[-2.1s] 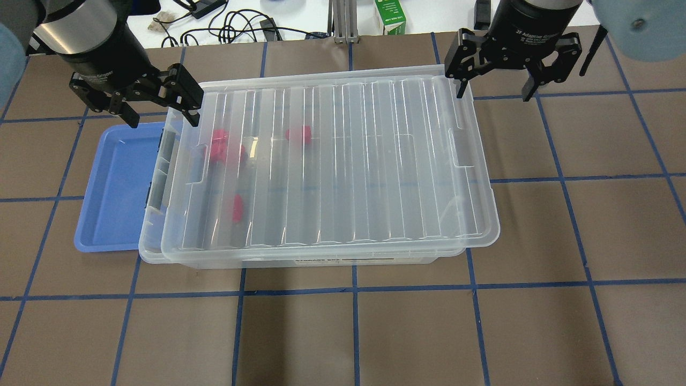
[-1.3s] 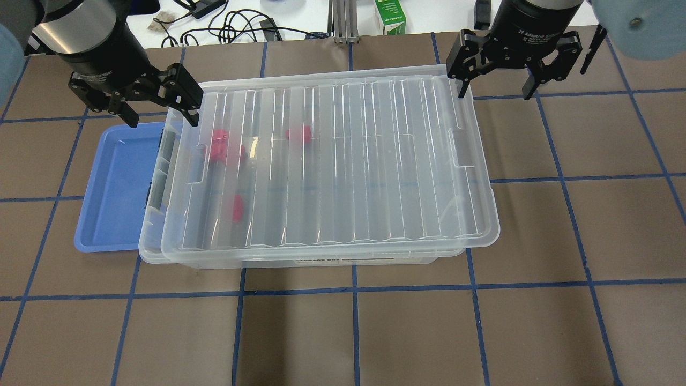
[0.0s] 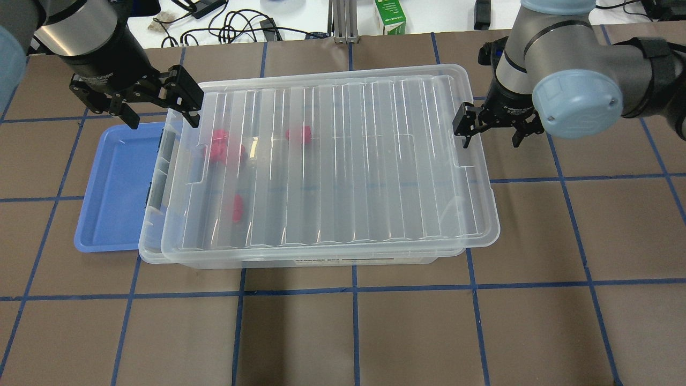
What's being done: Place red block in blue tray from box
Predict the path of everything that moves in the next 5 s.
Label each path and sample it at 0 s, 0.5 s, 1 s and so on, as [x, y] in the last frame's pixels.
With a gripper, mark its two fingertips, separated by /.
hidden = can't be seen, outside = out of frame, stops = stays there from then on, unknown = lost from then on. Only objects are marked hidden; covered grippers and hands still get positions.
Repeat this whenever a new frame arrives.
clear plastic lid: [327, 161] [366, 158] [403, 156] [423, 155] stops
red block: [235, 208] [235, 208] [235, 208] [235, 208] [235, 208] [235, 208] [235, 208] [235, 208] [235, 208] [225, 191] [209, 165]
robot's left gripper: [141, 124]/[196, 123] [141, 124]/[196, 123] [141, 124]/[196, 122] [141, 124]/[196, 123] [157, 132]/[208, 129] [191, 168]/[234, 166] [203, 197]/[244, 191] [211, 208]/[250, 202] [214, 216]/[252, 210] [226, 214]/[242, 211] [207, 174]/[223, 172]
robot's right gripper: [468, 142]/[514, 142] [509, 138]/[555, 137] [550, 136]/[597, 136] [569, 135]/[617, 136] [576, 105]/[630, 106] [556, 88]/[617, 90] [472, 93]/[531, 94] [458, 95]/[516, 95] stops

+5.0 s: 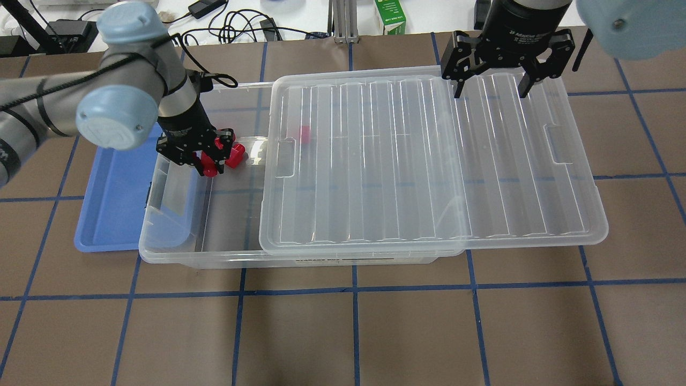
clear plastic lid: [423, 155] [423, 155] [423, 155] [423, 155] [423, 155] [412, 155] [378, 158] [351, 159] [332, 161] [314, 162] [314, 162]
red block: [209, 164] [173, 176] [137, 188] [111, 198] [122, 201] stops
robot's left gripper: [206, 173]/[222, 171] [136, 146]/[154, 145] [87, 178]/[101, 177] [110, 207]/[123, 206] [109, 201]/[128, 200] [69, 176]/[108, 174] [79, 131]/[128, 131] [106, 121]/[159, 126] [128, 121]/[183, 124] [130, 113]/[186, 112] [123, 112]/[181, 110]
robot's right gripper: [460, 92]/[519, 93] [482, 86]/[541, 86] [604, 91]/[661, 88] [612, 128]/[663, 127] [592, 146]/[639, 146] [575, 150]/[620, 152] [537, 151]/[579, 154] [497, 150]/[539, 152] [476, 146]/[518, 146] [487, 103]/[538, 100] [466, 85]/[523, 79]

